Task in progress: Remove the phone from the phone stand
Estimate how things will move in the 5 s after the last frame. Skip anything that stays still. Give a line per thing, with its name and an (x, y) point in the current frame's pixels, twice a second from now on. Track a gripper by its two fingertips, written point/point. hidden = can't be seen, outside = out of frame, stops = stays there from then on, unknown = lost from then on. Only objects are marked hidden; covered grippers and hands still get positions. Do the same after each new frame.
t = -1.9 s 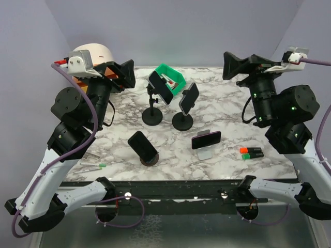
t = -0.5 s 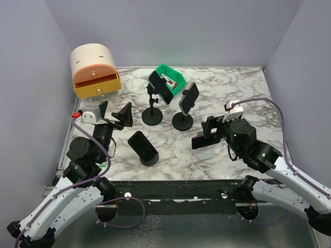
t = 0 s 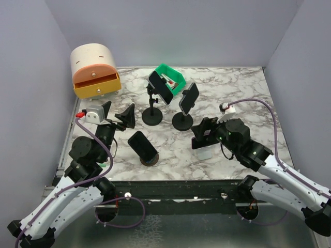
robot's left gripper: (112, 101)/(134, 103) (115, 100)/(137, 104) (116, 100)/(138, 104) (121, 112)/(141, 111) (126, 130)/(141, 125) (130, 138)/(143, 132) (129, 142)/(138, 138) (131, 144)/(136, 142) (132, 143)/(134, 142) (130, 142)/(132, 142) (129, 142)/(131, 142)
robot's right gripper: (193, 126)/(209, 123) (198, 127)/(215, 127) (201, 129)/(217, 129) (196, 130)/(211, 127) (194, 132)/(209, 127) (193, 132)/(208, 127) stops

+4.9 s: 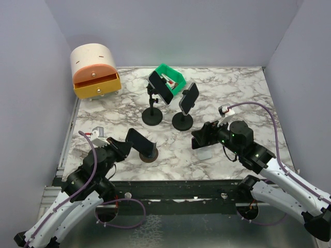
black phone: (140, 142) (142, 135) (148, 132) (155, 139) (158, 145) (159, 145) (161, 145) (172, 139) (183, 138) (179, 151) (176, 161)
robot's left gripper: (130, 143)/(131, 142) (125, 134)/(127, 134) (135, 131)/(136, 131) (146, 136)/(147, 137) (146, 135)/(147, 137) (147, 135)/(148, 136) (148, 135)/(148, 136) (133, 125)/(141, 136) (112, 117)/(128, 123) (113, 121)/(131, 123) (110, 119)/(128, 118)
robot's right gripper: (192, 132)/(206, 127) (189, 133)/(202, 123) (178, 140)/(183, 125) (175, 145)/(174, 130) (175, 145)/(172, 132) (169, 148)/(166, 138) (165, 147)/(164, 145) (175, 143)/(175, 141) (188, 146)/(189, 145) (185, 153)/(187, 153) (179, 160)/(180, 160)

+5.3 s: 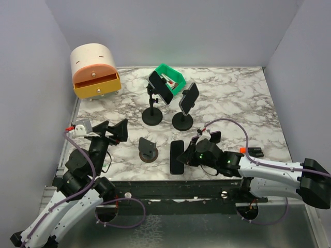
black phone: (177, 157) (175, 159) (174, 143) (187, 91) (250, 61) (220, 86) (211, 97) (210, 104) (211, 106) stops
robot's left gripper: (108, 120)/(126, 119) (108, 120)/(126, 119) (108, 120)/(126, 119) (108, 121)/(126, 119) (109, 121)/(127, 119) (114, 121)/(132, 121) (118, 121)/(136, 122) (123, 121)/(140, 123) stops
robot's right gripper: (178, 158)/(180, 158) (177, 159)/(178, 159) (176, 143)/(178, 142) (188, 93)/(191, 93) (247, 63)/(249, 64) (217, 86)/(218, 87) (212, 97)/(213, 97) (211, 104)/(212, 105) (211, 106)/(213, 108) (212, 108)/(218, 112) (233, 108)/(239, 113)

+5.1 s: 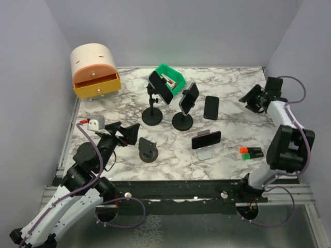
small phone stand with round brown base: (148, 150) (148, 150) (148, 150) (148, 150) (144, 147) (131, 132) (125, 116) (127, 110) (124, 111) (123, 114) (124, 115)
robot's left gripper: (121, 121)/(138, 123) (119, 130)/(135, 126) (137, 144)/(148, 141) (140, 148)/(145, 146) (143, 144)/(143, 144) (130, 121)/(130, 121) (121, 106)/(121, 106) (121, 101)/(121, 101) (119, 103)/(119, 103) (118, 106)/(120, 105) (113, 110)/(122, 103)
robot's right gripper: (239, 101)/(245, 106) (232, 104)/(239, 106) (224, 127)/(230, 129) (222, 131)/(228, 133) (221, 133)/(227, 134) stops

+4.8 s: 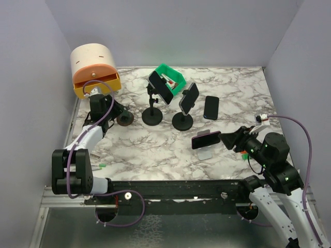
robot's left gripper: (116, 110)/(122, 105) (105, 107)/(116, 99) (115, 101)/(133, 100) (133, 112)/(148, 116) (163, 138)/(172, 146) (173, 144)/(183, 153) (187, 139)/(194, 145) (190, 137)/(197, 143) (192, 139)/(197, 143) (194, 139)/(198, 142) (196, 140)/(196, 141)
robot's right gripper: (219, 134)/(225, 134) (217, 134)/(225, 134) (216, 127)/(225, 127) (217, 130)/(226, 132) (220, 130)/(229, 131) (219, 131)/(228, 132) stops

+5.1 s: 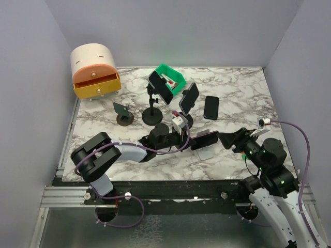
purple-edged phone: (204, 140) (202, 139) (195, 141) (183, 154) (178, 163) (177, 163) (177, 163) (179, 162) (179, 162) (180, 154) (179, 144)
robot's left gripper: (195, 140)/(196, 141) (192, 140)/(193, 140) (183, 141)/(183, 142) (169, 154)/(169, 156) (164, 161)/(164, 163) (164, 161)/(164, 162) (165, 160)/(165, 162) (166, 160)/(166, 161) (167, 156)/(167, 161) (145, 133)/(154, 155) (159, 131)/(165, 148)
robot's right gripper: (218, 133)/(226, 134) (218, 133)/(227, 134) (222, 126)/(232, 123) (194, 142)/(196, 129) (179, 165)/(178, 152) (179, 166)/(179, 155) (179, 167)/(179, 154) (181, 163)/(182, 153) (182, 162)/(182, 161) (187, 154)/(187, 153) (181, 145)/(182, 144)

